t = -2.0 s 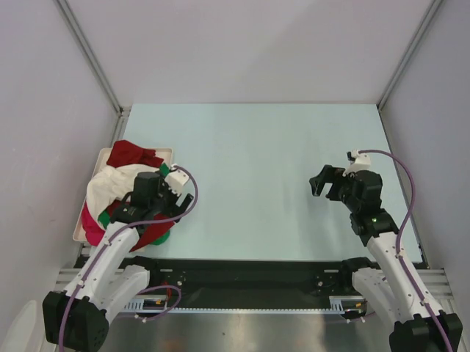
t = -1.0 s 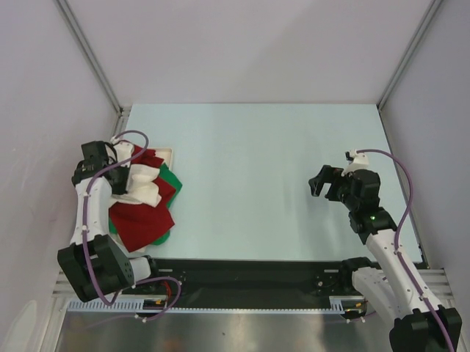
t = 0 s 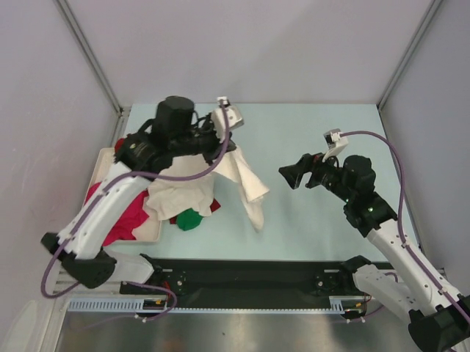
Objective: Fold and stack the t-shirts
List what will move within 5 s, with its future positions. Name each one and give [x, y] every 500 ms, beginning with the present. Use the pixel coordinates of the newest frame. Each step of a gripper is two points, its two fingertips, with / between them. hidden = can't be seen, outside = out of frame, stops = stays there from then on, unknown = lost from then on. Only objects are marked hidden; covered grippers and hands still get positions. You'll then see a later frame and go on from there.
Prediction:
cream t-shirt: [206, 183] [206, 180] [205, 180] [233, 168] [289, 167] [306, 197] [305, 197] [276, 197] [268, 201] [268, 201] [269, 180]
dark red t-shirt: [163, 178] [163, 172] [163, 172] [163, 172] [165, 172] [160, 169] [139, 160] [122, 162] stops
green t-shirt: [178, 192] [177, 183] [178, 182] [178, 182] [181, 184] [168, 184] [118, 173] [108, 198] [99, 203] [92, 209] [92, 209]
robot's left gripper: [235, 146]/[235, 146] [234, 148]/[246, 166] [140, 156]/[163, 160] [132, 148]/[156, 153] [154, 153]/[175, 163] [173, 164]/[173, 164] [83, 161]/[83, 161] [86, 182]/[114, 187] [193, 160]/[207, 181] [270, 184]/[276, 206] [272, 193]/[272, 193]
robot's right gripper: [280, 169]/[300, 162] [280, 180]/[299, 177] [256, 185]/[264, 184] [274, 124]/[274, 124] [332, 99]/[332, 99] [316, 128]/[316, 128] [297, 128]/[297, 128] [215, 156]/[235, 146] [298, 183]/[321, 189] [306, 215]/[324, 224] [320, 221]/[320, 221]

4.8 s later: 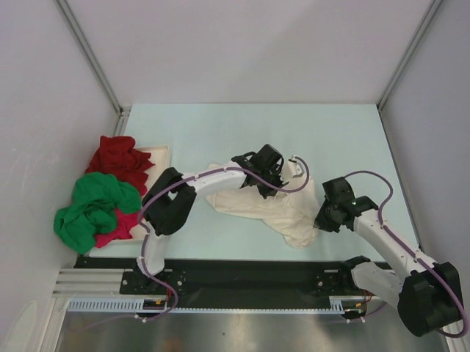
cream t-shirt: [268, 201] [272, 140] [266, 144] [257, 170] [254, 172] [254, 170] [257, 170] [260, 170] [255, 171] stops
robot's left gripper: [275, 194]/[275, 195] [236, 126]/[236, 126] [155, 95]/[155, 95] [184, 154]/[184, 154] [193, 106]/[193, 106] [189, 131]/[203, 136] [216, 170]/[223, 186] [221, 175]/[221, 176] [203, 153]/[203, 153] [189, 175]/[190, 176] [190, 178]/[200, 192]
robot's right gripper: [316, 226]/[317, 226] [329, 145]/[329, 145] [344, 120]/[344, 120] [313, 197]/[326, 202] [314, 187]/[325, 194] [315, 190]/[315, 190] [321, 171]/[325, 174] [316, 195]/[319, 197] [326, 154]/[326, 154] [312, 189]/[325, 199] [310, 193]/[313, 196]

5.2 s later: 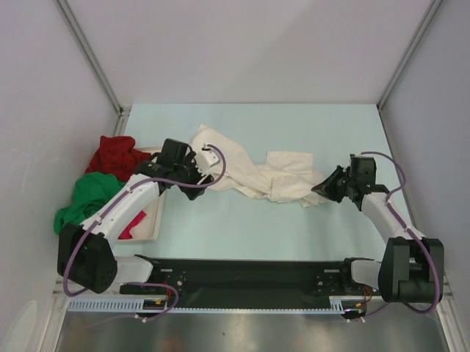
cream t-shirt: [256, 171] [258, 167] [264, 164] [279, 151] [257, 145] [255, 108] [257, 119] [251, 157] stops
robot's left gripper: [194, 178]/[204, 193] [211, 180]/[217, 196] [214, 179]/[214, 179] [168, 127]/[168, 127] [173, 103]/[173, 103] [176, 57]/[176, 57] [203, 152]/[203, 152] [202, 191]/[206, 205] [178, 192]/[186, 205] [178, 194]/[186, 208] [185, 193]/[185, 194]
robot's right gripper: [314, 189]/[314, 189] [322, 178]/[322, 178] [326, 158]/[326, 158] [349, 124]/[349, 124] [337, 77]/[337, 77] [347, 31]/[347, 31] [328, 148]/[328, 148] [333, 195]/[341, 204] [329, 199]/[339, 208] [339, 199]/[339, 199] [343, 189]/[349, 196]

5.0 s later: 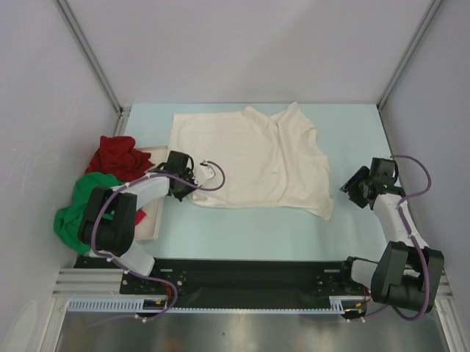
cream t-shirt: [251, 158] [251, 158] [252, 151] [268, 155] [274, 166] [263, 133] [265, 90] [263, 139] [261, 167] [261, 166] [261, 163]
robot's left gripper: [185, 193]/[185, 193] [179, 194]/[179, 194] [170, 191]/[170, 191] [151, 147]/[151, 147] [120, 119]/[120, 119] [155, 64]/[155, 64] [154, 75]/[154, 75] [172, 176]/[172, 176] [174, 194]/[174, 194] [174, 182]/[174, 182] [169, 169]/[177, 177]
robot's right gripper: [342, 189]/[350, 197] [329, 200]/[336, 209] [342, 192]/[342, 192] [388, 140]/[388, 140] [440, 106]/[440, 106] [382, 24]/[382, 24] [408, 16]/[408, 16] [354, 173]/[354, 173] [342, 186]/[342, 186] [332, 158]/[332, 158] [332, 144]/[342, 148]

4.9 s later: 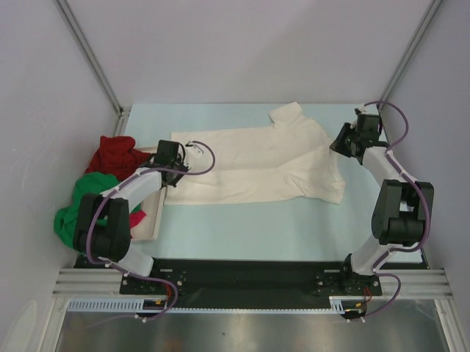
cream t-shirt: [261, 163] [261, 163] [261, 163] [270, 169] [275, 183] stops
robot's left gripper: [173, 175]/[174, 177] [183, 169]/[192, 181] [177, 190]/[184, 201] [186, 197]/[186, 197] [189, 214]/[191, 218] [177, 189]/[185, 200] [183, 193]/[191, 200] [189, 199]/[189, 199] [186, 198]/[188, 199] [176, 170]/[190, 180] [176, 141]/[191, 147]
robot's right gripper: [332, 147]/[336, 149] [339, 186]/[351, 196] [336, 200]/[340, 204] [359, 209]/[359, 209] [370, 216]/[371, 217] [363, 194]/[370, 206] [338, 181]/[348, 189] [342, 185]/[342, 186] [341, 182]/[346, 185] [304, 150]/[318, 151] [305, 121]/[319, 123]

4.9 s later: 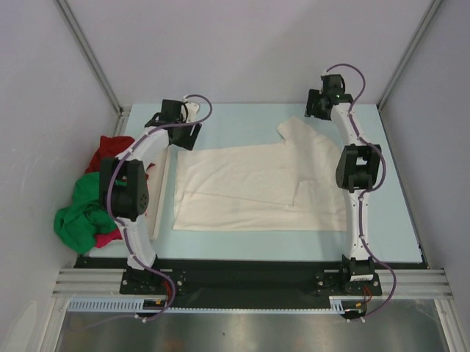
cream t-shirt: [275, 186] [275, 186] [275, 185] [275, 183] [273, 193] [273, 197] [273, 197] [273, 197] [273, 197] [271, 193] [272, 189]
robot's left gripper: [177, 139]/[192, 145] [172, 146]/[187, 150] [178, 152]/[190, 156] [186, 157]/[186, 157] [181, 164]/[181, 164] [184, 185]/[184, 185] [180, 182]/[182, 185] [179, 163]/[189, 173] [183, 180]/[189, 184] [194, 201]/[194, 201] [226, 234]/[226, 234]
robot's right gripper: [307, 116]/[321, 118] [304, 129]/[310, 130] [308, 128]/[308, 128] [313, 113]/[313, 113] [329, 152]/[329, 152] [333, 192]/[333, 192] [335, 191]/[341, 194] [359, 194]/[367, 205] [358, 215]/[359, 217] [354, 179]/[354, 179] [312, 130]/[312, 130]

